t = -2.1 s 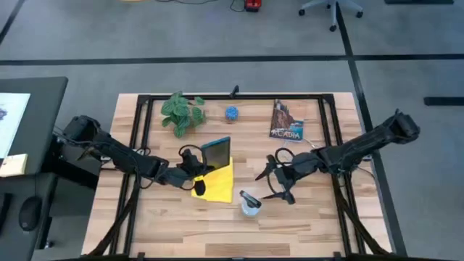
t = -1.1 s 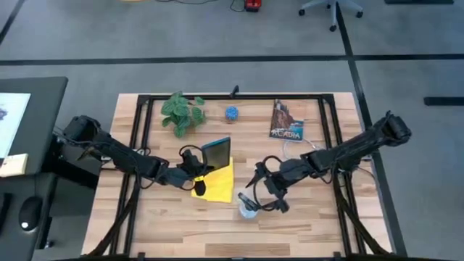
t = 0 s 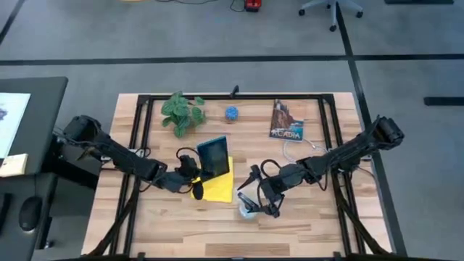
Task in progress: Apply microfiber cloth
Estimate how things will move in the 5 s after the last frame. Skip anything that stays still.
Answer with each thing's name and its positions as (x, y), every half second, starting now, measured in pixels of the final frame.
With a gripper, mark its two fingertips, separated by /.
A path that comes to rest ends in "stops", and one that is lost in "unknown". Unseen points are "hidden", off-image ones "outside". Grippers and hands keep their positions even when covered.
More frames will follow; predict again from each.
spray bottle: (247, 207) (247, 207) (246, 206) (245, 202) (246, 202) (246, 198) (253, 188) (262, 178) (270, 170) (273, 172) (277, 166)
left gripper: (214, 173)/(212, 176) (214, 176)/(211, 179) (213, 179)/(211, 181) (213, 179)/(211, 182) (213, 179)/(211, 182) (213, 180)/(211, 183) (211, 177)/(209, 178) (209, 174)/(207, 172) stops
right gripper: (237, 190)/(247, 212) (235, 190)/(244, 212) (234, 191)/(241, 211) (237, 191)/(239, 206) (239, 192)/(241, 208) (241, 188)/(243, 201) (249, 180)/(249, 191) (258, 170)/(256, 181) (266, 163)/(262, 173) (268, 164)/(266, 176) (270, 154)/(283, 166)

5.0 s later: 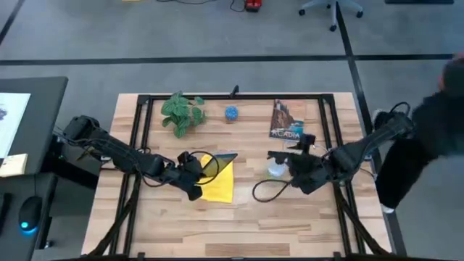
smartphone with blue case: (217, 165) (213, 165) (206, 163) (198, 162) (195, 165) (196, 168) (198, 169) (205, 165) (213, 162) (212, 164) (210, 167)
yellow microfiber cloth: (214, 179) (213, 178) (209, 178) (199, 178) (195, 178) (195, 178) (194, 178) (195, 177) (205, 176) (211, 175) (212, 175)
left gripper: (207, 175)/(205, 171) (204, 176)/(203, 172) (201, 176)/(200, 172) (194, 177)/(193, 172) (191, 179)/(190, 174) (190, 181)/(188, 171) (188, 182)/(183, 166) (184, 187)/(177, 172) (195, 191)/(192, 181) (194, 185)/(191, 176) (191, 181)/(187, 172)
right gripper: (270, 154)/(283, 166) (268, 157)/(268, 176) (231, 164)/(231, 178) (209, 164)/(209, 175) (202, 155)/(206, 164) (203, 159)/(207, 167) (208, 162)/(210, 166) (215, 160)/(217, 163) (223, 158)/(225, 162) (223, 161)/(225, 165) (222, 164)/(223, 168)

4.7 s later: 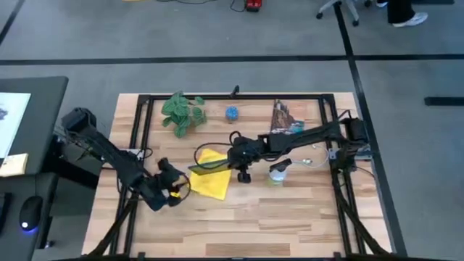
smartphone with blue case: (210, 167) (210, 167) (211, 168) (211, 169) (211, 169) (210, 170) (210, 170) (210, 170) (207, 163) (196, 151) (189, 146)
left gripper: (188, 182)/(183, 173) (193, 180)/(189, 171) (198, 177)/(195, 170) (203, 175)/(200, 169) (204, 174)/(201, 169) (204, 174)/(202, 169) (204, 173)/(203, 169) (204, 172)/(203, 169) (200, 169)/(199, 166) (184, 162)/(182, 159) (178, 158)/(176, 155)
right gripper: (222, 164)/(223, 167) (222, 164)/(223, 168) (222, 165)/(223, 168) (222, 165)/(223, 169) (221, 166)/(223, 169) (221, 166)/(223, 170) (221, 166)/(223, 170) (221, 164)/(222, 170) (219, 158)/(223, 168) (215, 158)/(219, 172) (207, 171)/(209, 181)

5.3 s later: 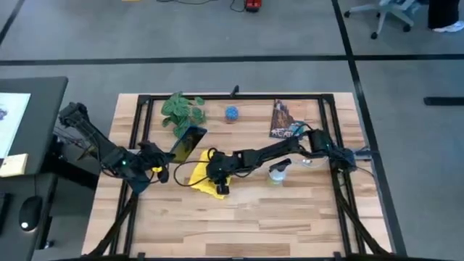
smartphone with blue case: (187, 145) (191, 151) (196, 149) (198, 151) (198, 154) (198, 156) (198, 155) (198, 153) (200, 146) stops
yellow microfiber cloth: (210, 175) (199, 157) (192, 161) (196, 150) (207, 129) (208, 130) (213, 126) (219, 117) (195, 149) (200, 147) (200, 148)
left gripper: (176, 157)/(174, 154) (181, 162)/(178, 159) (185, 162)/(183, 159) (188, 164)/(186, 161) (190, 168)/(188, 166) (188, 168)/(186, 166) (188, 166)/(186, 163) (187, 163)/(184, 161) (188, 158)/(185, 156) stops
right gripper: (207, 174)/(209, 178) (202, 155)/(202, 159) (195, 157)/(195, 161) (198, 148)/(198, 151) (207, 131)/(209, 133) (208, 132)/(210, 134) (212, 127)/(215, 129) (217, 117)/(219, 119) (199, 146)/(199, 150) (204, 145)/(205, 148) (204, 148)/(205, 151)

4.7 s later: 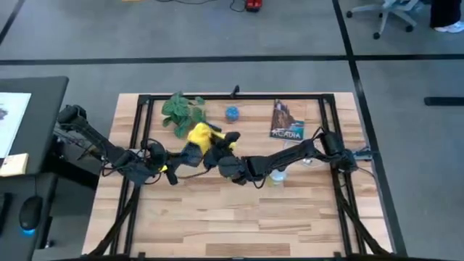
yellow microfiber cloth: (207, 138) (195, 154) (192, 164) (189, 167) (207, 142) (196, 152) (206, 143) (208, 141) (217, 145) (220, 134) (214, 139)
right gripper: (210, 137)/(212, 140) (200, 155)/(200, 159) (196, 162)/(196, 166) (194, 165)/(194, 168) (208, 140)/(210, 143) (199, 152)/(199, 155) (206, 142)/(208, 145) (208, 141)/(210, 143) (216, 144)/(218, 146) (217, 132)/(219, 135) (214, 138)/(216, 141)

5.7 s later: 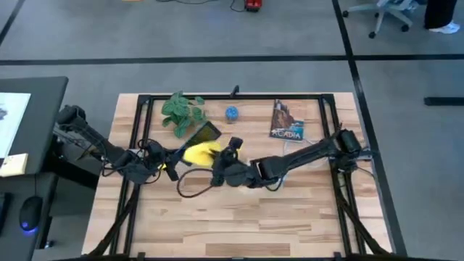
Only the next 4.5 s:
yellow microfiber cloth: (205, 154) (191, 157) (188, 156) (197, 140) (200, 142) (214, 139) (211, 155) (211, 165) (211, 172) (212, 178)
right gripper: (210, 153)/(211, 157) (193, 155)/(193, 159) (192, 155)/(192, 159) (198, 141)/(199, 145) (200, 142)/(201, 145) (212, 137)/(214, 139) (211, 152)/(212, 156) (215, 155)/(218, 160) (222, 154)/(227, 162) (227, 154)/(233, 164)

